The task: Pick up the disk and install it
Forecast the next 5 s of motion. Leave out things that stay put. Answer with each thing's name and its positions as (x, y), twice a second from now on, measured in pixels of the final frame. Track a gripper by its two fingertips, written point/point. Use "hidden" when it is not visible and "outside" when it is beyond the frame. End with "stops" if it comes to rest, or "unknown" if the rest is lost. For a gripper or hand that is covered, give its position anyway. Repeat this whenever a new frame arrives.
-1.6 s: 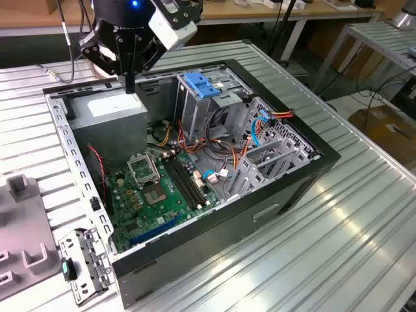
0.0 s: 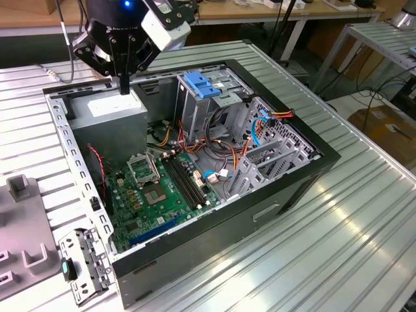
gripper: (127, 94)/(127, 94) (124, 95)/(124, 95) (121, 96)/(121, 96) (118, 96)/(118, 96) (115, 97)/(115, 97) (113, 98)/(113, 98) (110, 99)/(110, 99) (108, 99)/(108, 99) (107, 100)/(106, 100) stops

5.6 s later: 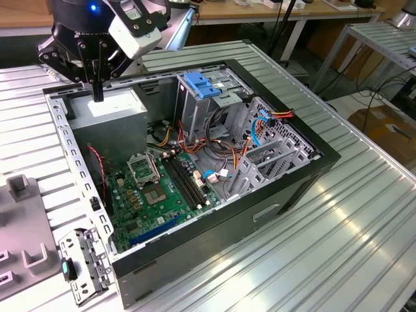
gripper: (102, 101)/(102, 101) (100, 102)/(100, 102) (99, 102)/(98, 102) (97, 103)/(97, 103) (95, 104)/(95, 104) (93, 104)/(93, 104) (92, 105)/(91, 105) (90, 105)/(90, 105) (89, 106)/(88, 106) (87, 106)/(86, 106) (85, 107)/(84, 107)

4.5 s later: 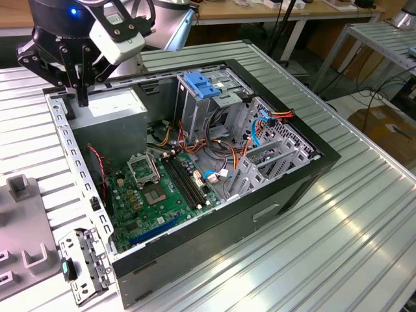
gripper: (87, 106)/(86, 106) (85, 107)/(84, 107) (83, 108)/(82, 108) (80, 108)/(80, 108) (78, 109)/(78, 109) (76, 110)/(75, 110) (74, 110)/(73, 110) (71, 111)/(71, 111) (69, 112)/(69, 112) (66, 113)/(66, 113) (63, 113)/(63, 114)

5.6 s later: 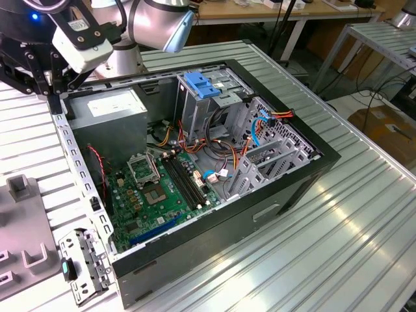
gripper: (61, 114)/(60, 114) (58, 115)/(58, 115) (55, 116)/(55, 116) (53, 117)/(52, 117) (51, 117)/(50, 117) (49, 118)/(48, 118) (47, 119)/(46, 119) (44, 119)/(44, 119) (41, 120)/(41, 120) (38, 121)/(37, 121) (34, 122)/(33, 123)

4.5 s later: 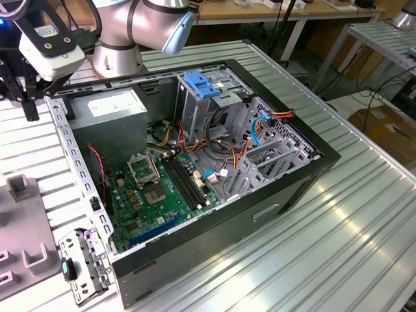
gripper: (38, 121)/(37, 121) (34, 122)/(33, 123) (26, 125)/(25, 125) (20, 127)/(20, 127) (15, 128)/(14, 128) (9, 130)/(8, 130) (4, 132)/(3, 132) outside outside outside outside

